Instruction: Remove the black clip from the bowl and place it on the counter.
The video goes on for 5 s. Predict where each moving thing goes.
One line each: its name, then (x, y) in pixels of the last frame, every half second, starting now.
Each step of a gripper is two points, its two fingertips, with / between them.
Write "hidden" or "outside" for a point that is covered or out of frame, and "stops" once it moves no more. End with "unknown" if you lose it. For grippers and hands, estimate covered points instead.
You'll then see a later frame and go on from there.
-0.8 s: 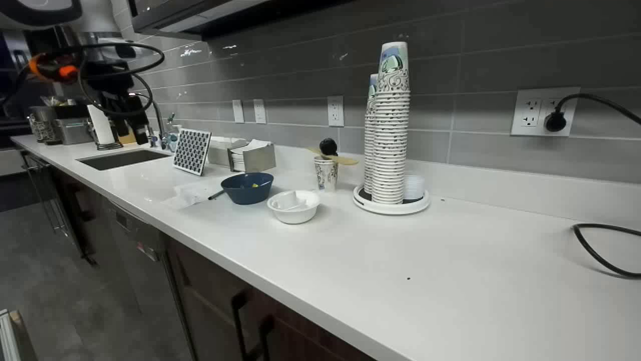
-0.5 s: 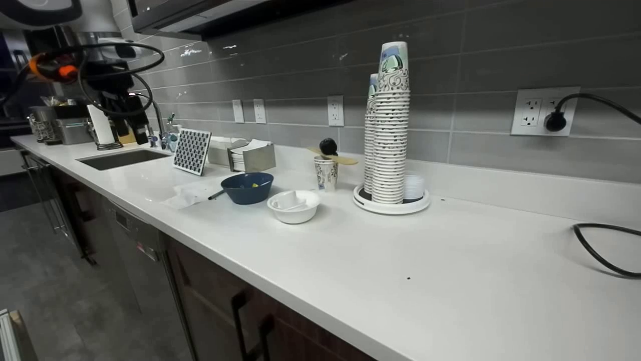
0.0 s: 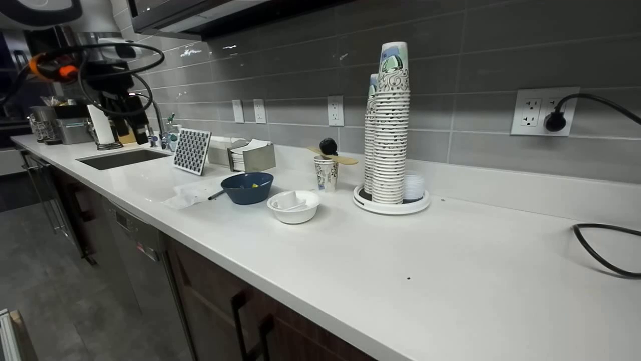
gripper: (144, 143)/(126, 135) (144, 143)/(126, 135) (144, 143)/(126, 135) (145, 142)/(128, 135) (203, 127)/(182, 129) (250, 119)/(222, 124) (247, 121)/(219, 125) (236, 144)/(211, 148) (246, 162)/(223, 168) (248, 176)/(233, 180) (250, 183)/(238, 185)

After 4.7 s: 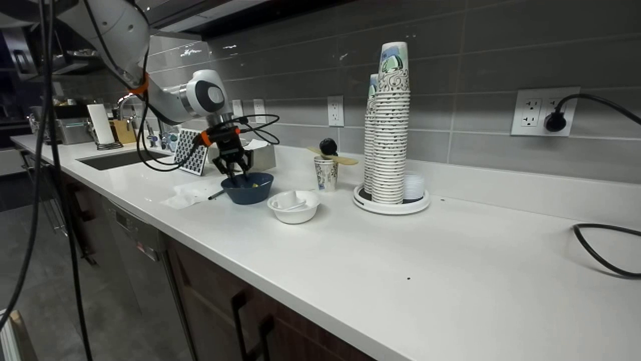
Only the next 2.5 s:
small black clip: (244, 189) (244, 181) (243, 173) (238, 171) (226, 179) (214, 187)
gripper: (248, 181)/(236, 183) (250, 186)/(240, 188) (244, 184)/(243, 184) (237, 151)/(237, 152) (215, 150)/(214, 150) (216, 169)/(212, 171)

